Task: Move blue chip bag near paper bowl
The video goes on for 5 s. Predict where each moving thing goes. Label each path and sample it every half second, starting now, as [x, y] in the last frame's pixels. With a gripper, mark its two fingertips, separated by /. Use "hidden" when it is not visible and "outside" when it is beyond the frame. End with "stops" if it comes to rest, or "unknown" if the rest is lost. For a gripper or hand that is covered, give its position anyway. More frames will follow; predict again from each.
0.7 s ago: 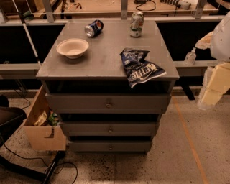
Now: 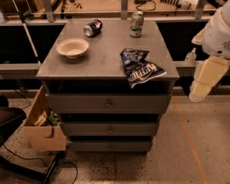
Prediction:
blue chip bag: [141, 67] [141, 67] [141, 67] [141, 66] [142, 63] [137, 53] [127, 43] [117, 36] [112, 36] [109, 38] [105, 43]
robot gripper with yellow fingers: [194, 100]/[196, 77] [172, 86]/[172, 71] [151, 73]/[149, 66] [142, 72]/[141, 67] [145, 69]/[144, 65] [140, 57]/[139, 54] [129, 47]/[129, 45] [119, 41]/[118, 38] [113, 40]/[113, 37] [109, 42]/[109, 39] [104, 47]/[103, 43]

